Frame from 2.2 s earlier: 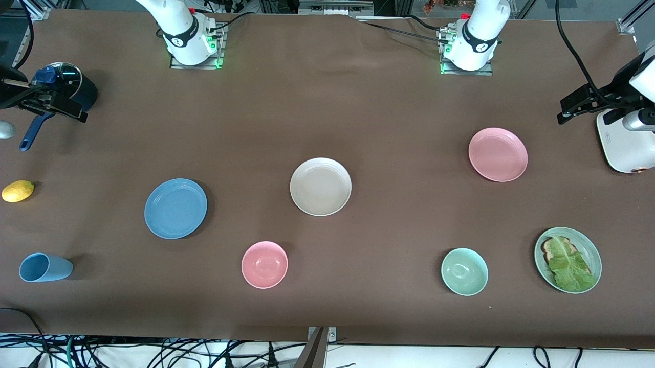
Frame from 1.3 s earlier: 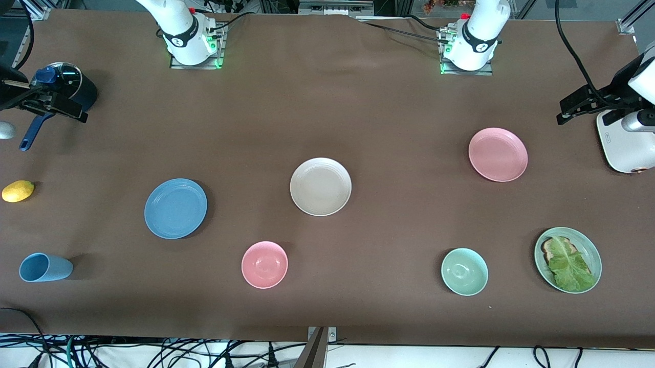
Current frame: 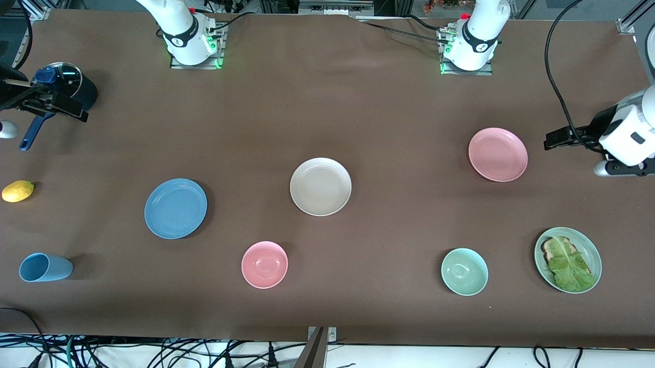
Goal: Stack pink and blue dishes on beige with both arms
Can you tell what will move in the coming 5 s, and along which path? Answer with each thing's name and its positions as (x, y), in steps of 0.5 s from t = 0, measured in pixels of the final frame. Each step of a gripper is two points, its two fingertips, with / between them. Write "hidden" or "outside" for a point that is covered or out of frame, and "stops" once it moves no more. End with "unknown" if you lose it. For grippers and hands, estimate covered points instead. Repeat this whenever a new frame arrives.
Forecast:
robot's left gripper: (547, 145)/(584, 143) (558, 148)/(594, 148) (554, 144)/(585, 146) (542, 148)/(569, 152) (533, 147)/(556, 154) (528, 149)/(551, 156) (526, 149)/(548, 156) (515, 151)/(535, 158) (514, 153)/(530, 159) (514, 153)/(530, 159) (514, 156)/(525, 160)
robot's right gripper: (46, 113)/(85, 118) (46, 115)/(85, 118) (47, 115)/(86, 118) (47, 115)/(86, 118) (47, 115)/(86, 118) (47, 116)/(86, 119) (50, 120)/(89, 123) (53, 125)/(92, 127) (56, 127)/(94, 130) (57, 130)/(96, 132) (59, 133)/(97, 135)

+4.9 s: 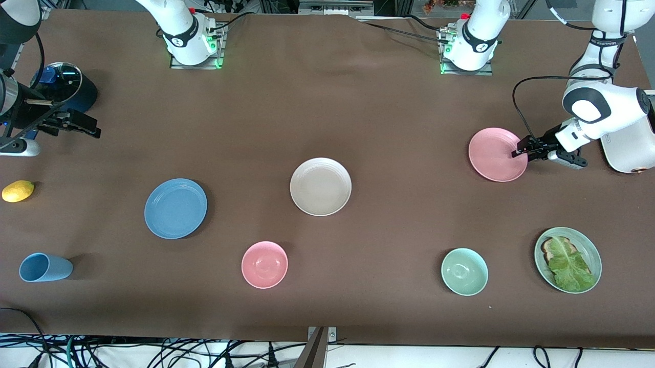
pink plate: (498, 154) (496, 154) (496, 155) (498, 157) (483, 163) (449, 174) (407, 178) (373, 183) (348, 186) (334, 184) (327, 185)
robot's left gripper: (513, 155)/(526, 160) (518, 158)/(521, 159) (519, 159)/(520, 160) (525, 163)/(526, 163) (512, 167)/(513, 167) (475, 175)/(476, 175) (434, 175)/(436, 175) (395, 176)/(396, 176) (372, 177)/(373, 177) (359, 175)/(360, 175) (350, 170)/(351, 170)

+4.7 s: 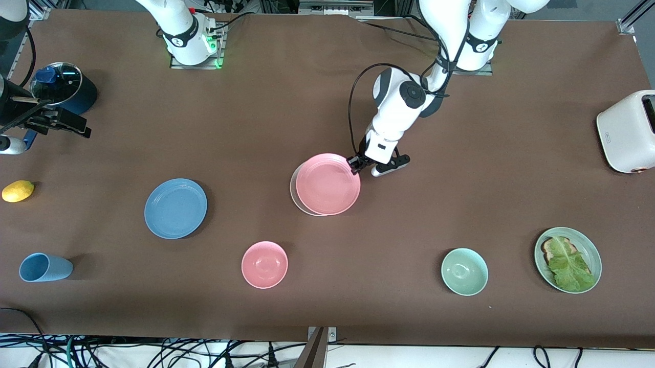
robot's left gripper: (353, 172)/(354, 172) (347, 171)/(348, 170) (343, 174)/(346, 173) (340, 178)/(352, 173) (352, 174)/(376, 164) (375, 168)/(407, 162) (408, 174)/(443, 175) (444, 185)/(481, 190) (484, 189)/(521, 197) (528, 184)/(565, 195) (545, 180)/(583, 192)
robot's right gripper: (49, 131)/(87, 134) (48, 130)/(87, 133) (49, 130)/(88, 133) (52, 127)/(91, 130) (59, 123)/(95, 127) (83, 156)/(115, 161) (114, 184)/(140, 189) (126, 196)/(146, 201) (138, 205)/(152, 210) (146, 209)/(149, 209) (149, 207)/(150, 207)

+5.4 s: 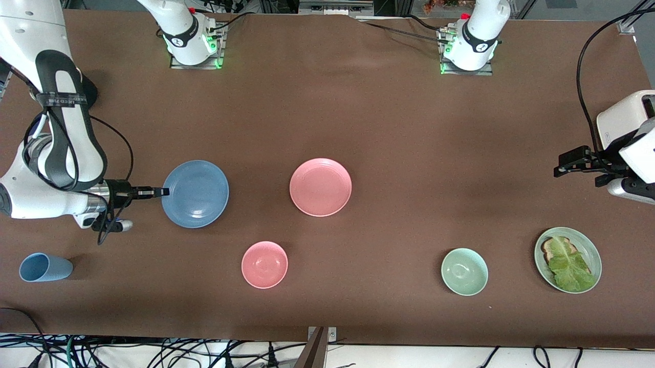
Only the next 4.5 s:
blue plate: (194, 194) (241, 179) (271, 181) (300, 183) (320, 185) stops
robot's left gripper: (557, 172)/(594, 181) (562, 161)/(600, 164) (570, 144)/(609, 146) (572, 131)/(612, 133) (558, 114)/(602, 116) (554, 119)/(595, 121) stops
robot's right gripper: (165, 192)/(166, 192) (207, 179)/(208, 179) (267, 178)/(268, 178) (285, 181)/(286, 181) (289, 182)/(290, 182) (284, 186)/(296, 185) (222, 182)/(253, 178) (124, 155)/(161, 158) (63, 133)/(104, 137) (54, 123)/(94, 126)

